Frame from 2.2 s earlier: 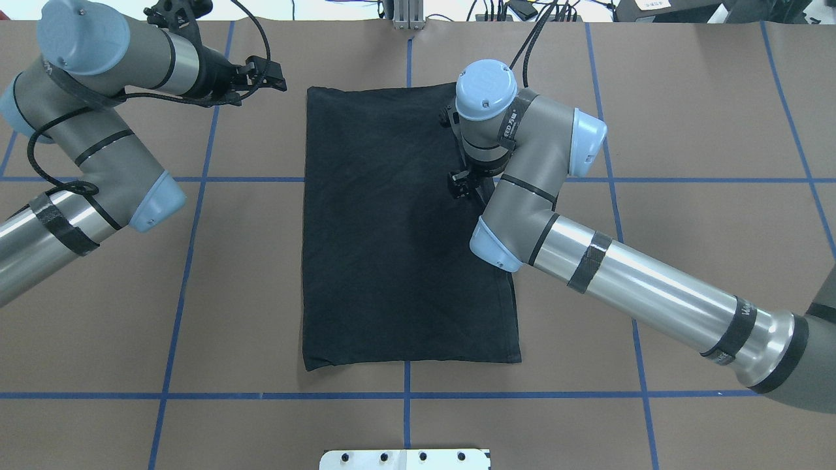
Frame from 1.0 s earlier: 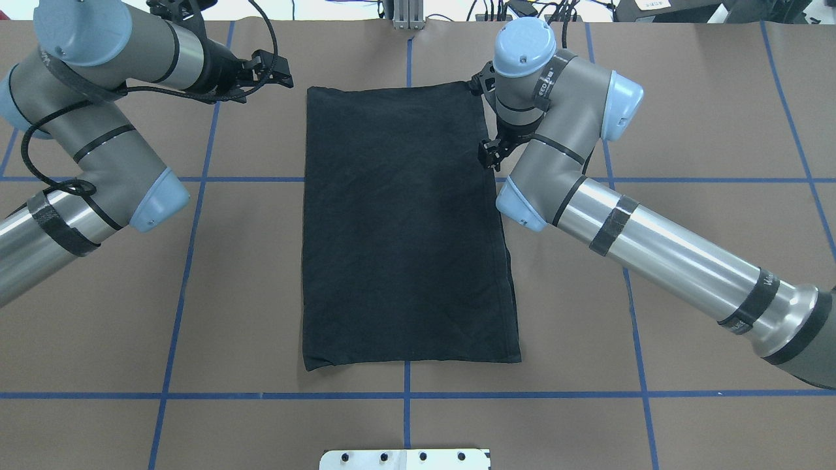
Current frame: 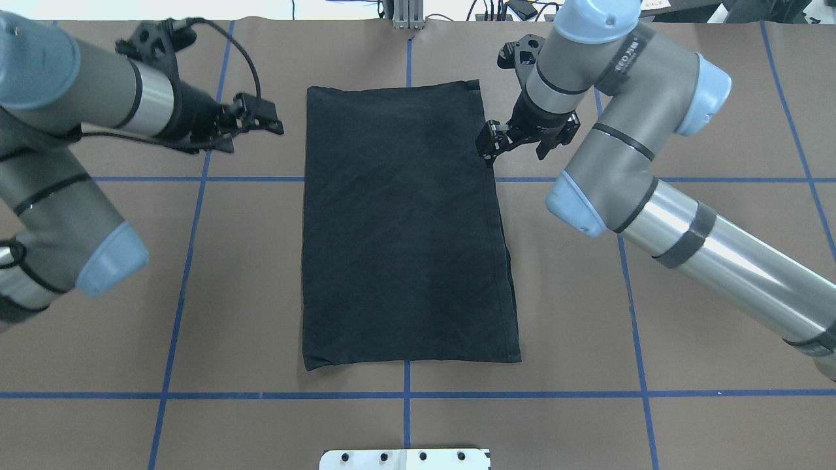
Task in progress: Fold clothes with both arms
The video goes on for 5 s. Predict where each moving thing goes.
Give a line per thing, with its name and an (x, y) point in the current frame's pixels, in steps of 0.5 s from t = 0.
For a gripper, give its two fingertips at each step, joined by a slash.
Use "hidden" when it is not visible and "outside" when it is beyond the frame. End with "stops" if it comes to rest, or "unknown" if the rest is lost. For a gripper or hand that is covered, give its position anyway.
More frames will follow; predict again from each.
robot's left gripper: (241, 168)/(286, 151) (278, 270)/(321, 251) (277, 344)/(322, 327) (289, 366)/(335, 351) (296, 363)/(340, 348) (305, 362)/(343, 349) (312, 361)/(339, 352) (328, 352)/(329, 352) (330, 348)/(331, 347) (332, 351)/(333, 350) (336, 352)/(337, 351)
robot's right gripper: (490, 167)/(538, 163) (513, 189)/(563, 191) (530, 210)/(578, 213) (529, 213)/(577, 217) (528, 213)/(576, 217) (529, 213)/(577, 217) (529, 213)/(577, 217) (528, 218)/(576, 222) (503, 249)/(552, 256) (474, 301)/(523, 306) (479, 318)/(528, 321)

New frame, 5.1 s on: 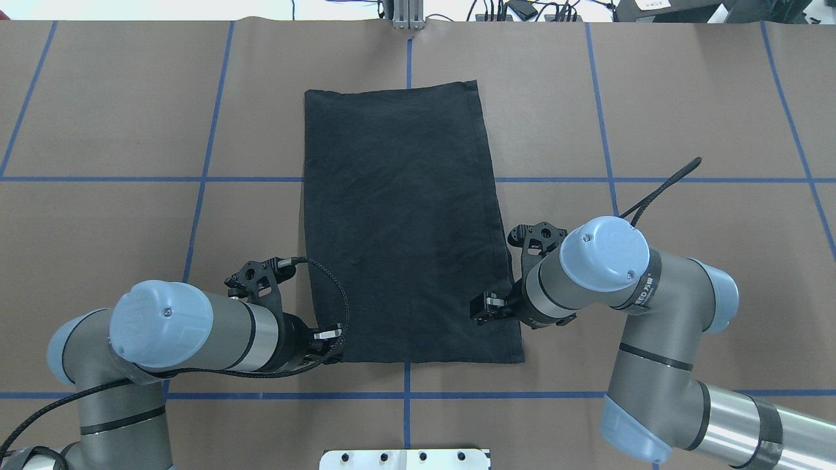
black garment with white logo: (405, 227) (405, 227) (405, 227) (405, 227) (405, 227) (405, 227) (405, 227) (404, 227) (405, 234) (411, 246) (420, 258)
robot's left gripper: (337, 352)/(338, 351) (338, 352)/(339, 351) (340, 351)/(341, 351) (340, 350)/(341, 350) (340, 350)/(341, 350) (339, 350)/(341, 349) (339, 349)/(341, 348) (338, 345)/(340, 345) (335, 342)/(336, 342) (334, 352)/(335, 351) (336, 373)/(338, 373)
robot's right gripper: (480, 320)/(529, 323) (482, 335)/(530, 337) (479, 346)/(528, 348) (480, 346)/(528, 348) (482, 343)/(526, 345) (486, 344)/(519, 346) (490, 345)/(509, 345) (496, 343)/(497, 343) (495, 351)/(496, 351) (512, 381)/(513, 381) (523, 386)/(524, 386)

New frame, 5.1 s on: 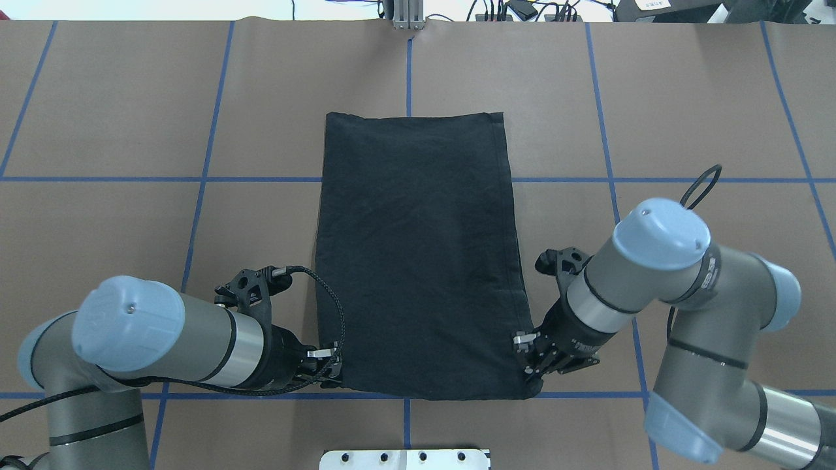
black garment with white logo: (422, 260) (422, 234) (420, 198) (419, 182) (417, 166) stops
robot's left gripper: (337, 374)/(338, 374) (326, 318)/(327, 318) (336, 208)/(337, 208) (334, 131)/(335, 131) (331, 97)/(332, 96) (325, 100)/(326, 100) (334, 93)/(336, 92) (339, 82)/(341, 81) (314, 78)/(348, 59) (304, 77)/(344, 54) (274, 97)/(315, 75)
robot's right gripper: (525, 379)/(526, 379) (544, 319)/(545, 319) (534, 238)/(535, 239) (512, 151)/(513, 152) (508, 110)/(509, 111) (506, 108)/(507, 108) (511, 110)/(512, 111) (509, 108)/(511, 109) (498, 85)/(531, 100) (463, 107)/(509, 125) (474, 91)/(521, 106)

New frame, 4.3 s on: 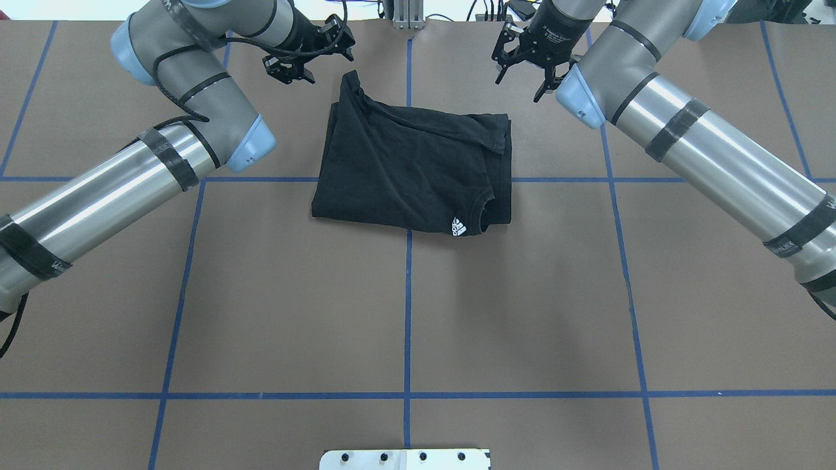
robot's left gripper: (307, 76)/(347, 53) (295, 83)/(335, 60) (232, 118)/(276, 101) (138, 128)/(186, 127) (64, 126)/(115, 129) outside/(12, 131) outside outside outside outside outside
robot's right gripper: (479, 91)/(523, 111) (458, 110)/(504, 126) (524, 78)/(571, 91) (655, 105)/(700, 106) (745, 129)/(791, 124) (795, 136)/outside outside outside outside outside outside

